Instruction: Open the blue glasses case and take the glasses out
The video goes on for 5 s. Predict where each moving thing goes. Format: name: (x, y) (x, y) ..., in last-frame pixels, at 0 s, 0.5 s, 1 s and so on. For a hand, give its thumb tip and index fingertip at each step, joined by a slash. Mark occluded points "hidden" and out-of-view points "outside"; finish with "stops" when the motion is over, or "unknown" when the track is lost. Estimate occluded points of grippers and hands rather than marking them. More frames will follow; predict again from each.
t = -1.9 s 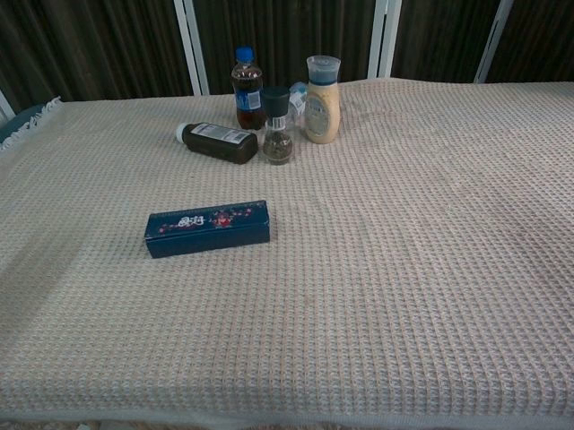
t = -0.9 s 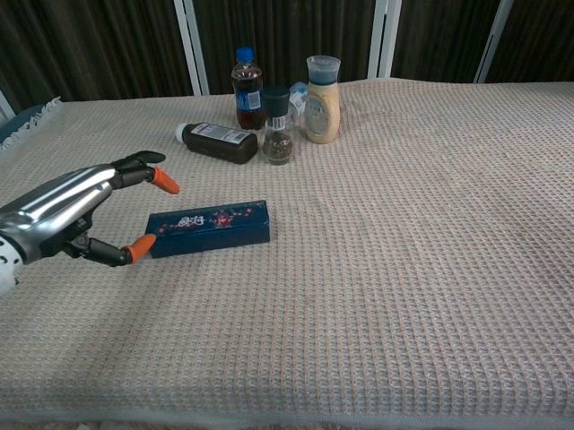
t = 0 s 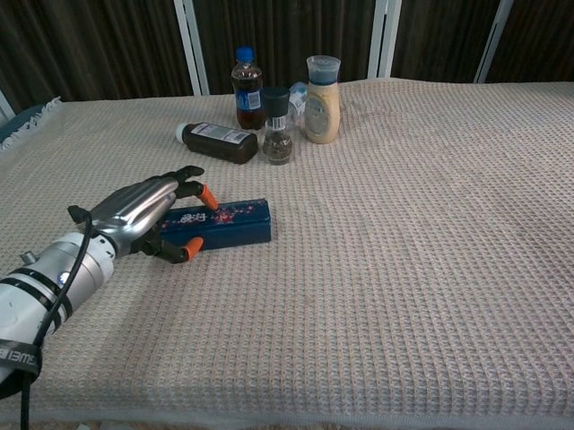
blue glasses case: (209, 227) (211, 229) (213, 231) (210, 228) (201, 222) (201, 224) (201, 224) (190, 234) (169, 273) (172, 285) (174, 289)
wire-frame glasses: hidden hidden hidden hidden hidden hidden hidden hidden (192, 273) (203, 277) (207, 279)
robot hand with orange fingertips: (202, 239)/(216, 209) (205, 236)/(217, 213) (209, 232)/(216, 219) (203, 210)/(208, 195) (187, 184)/(195, 144) (164, 190)/(182, 178) (134, 227)/(158, 224) (118, 242)/(145, 254) (126, 292)/(161, 310) (155, 277)/(199, 279) (182, 185)/(226, 197)

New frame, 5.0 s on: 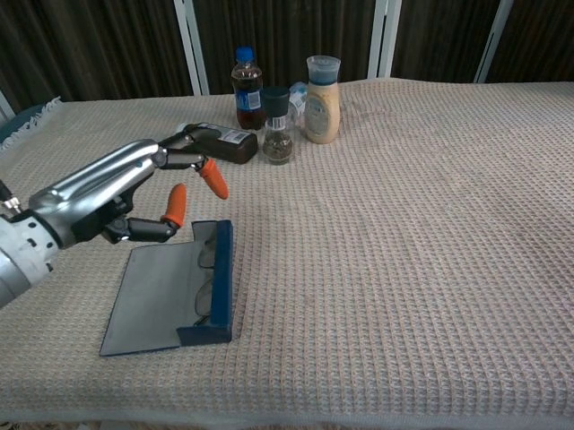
blue glasses case: (174, 289) (174, 289) (174, 289) (158, 301) (139, 311) (125, 325) (130, 331) stops
wire-frame glasses: (207, 279) (207, 279) (207, 279) (190, 277) (163, 278) (136, 288) stops
robot hand with orange fingertips: (182, 185)/(226, 197) (239, 188)/(270, 206) (235, 202)/(255, 230) (190, 207)/(205, 234) (133, 216)/(147, 240) (82, 234)/(96, 262) (111, 257)/(143, 234) (135, 261)/(165, 234) (137, 272)/(159, 254) (139, 277)/(158, 265) (143, 275)/(159, 265)

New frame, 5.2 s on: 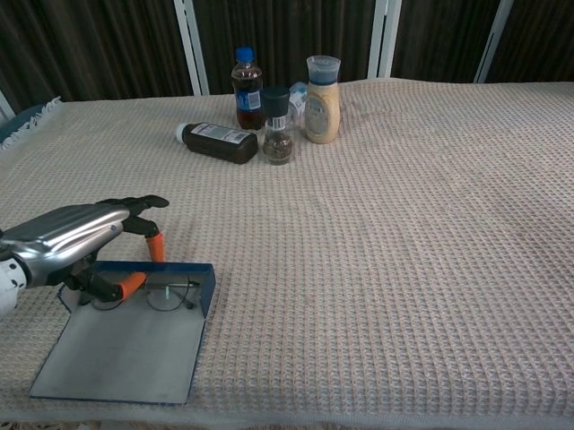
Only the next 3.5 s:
blue glasses case: (127, 331) (138, 288) (150, 231) (149, 202) (145, 196) (135, 178) (129, 178) (129, 178)
wire-frame glasses: (139, 292) (146, 253) (152, 202) (147, 193) (149, 243) stops
robot hand with orange fingertips: (144, 274)/(160, 264) (152, 235)/(164, 226) (156, 185)/(165, 176) (149, 159)/(156, 150) (145, 154)/(150, 146) (133, 144)/(136, 131) (125, 175)/(124, 132) (44, 224)/(76, 166)

